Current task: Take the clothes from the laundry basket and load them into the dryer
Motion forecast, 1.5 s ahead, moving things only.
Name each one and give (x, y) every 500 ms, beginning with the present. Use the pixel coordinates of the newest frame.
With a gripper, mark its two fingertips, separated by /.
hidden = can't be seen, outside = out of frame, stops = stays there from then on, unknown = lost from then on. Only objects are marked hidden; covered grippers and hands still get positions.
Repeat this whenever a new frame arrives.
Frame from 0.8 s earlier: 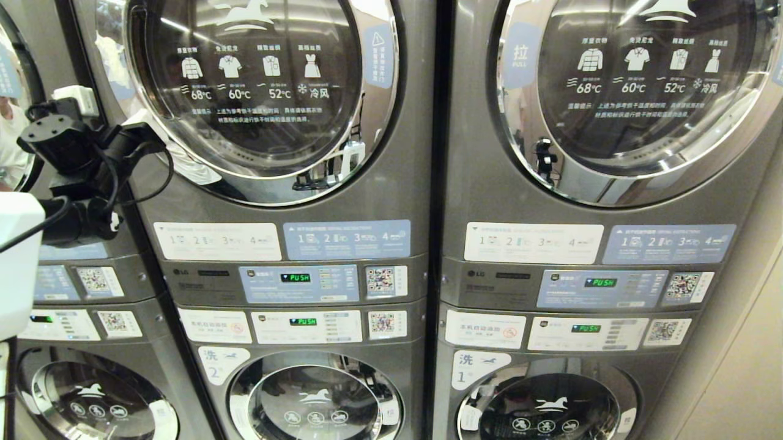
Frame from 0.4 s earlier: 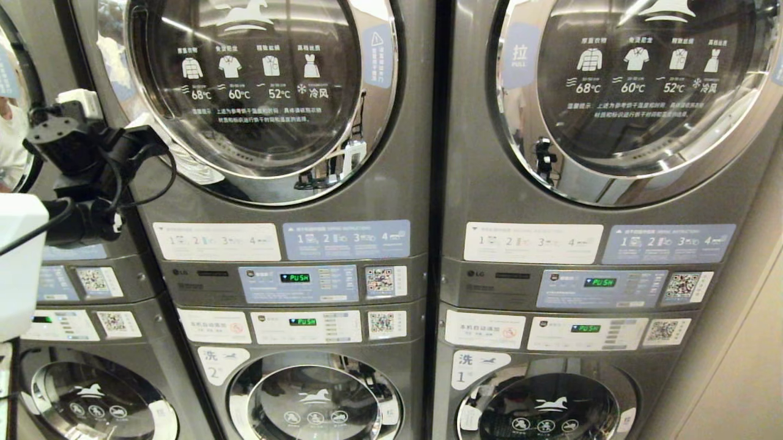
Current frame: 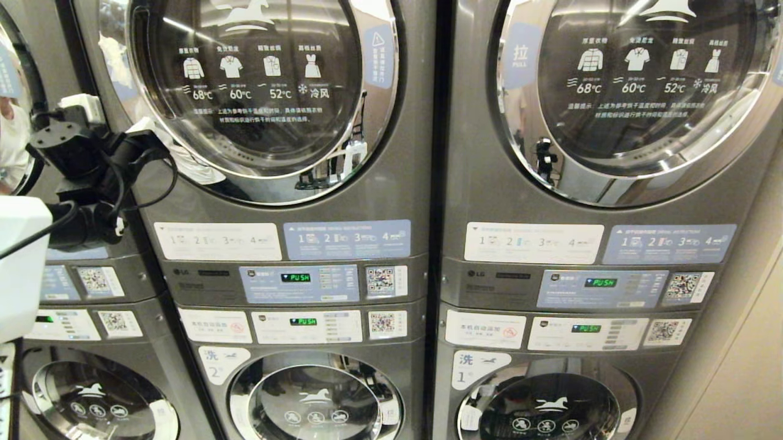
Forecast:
left gripper: (150, 120)/(142, 122) (94, 44)/(85, 48) (81, 72)/(73, 66) (81, 301)/(73, 293)

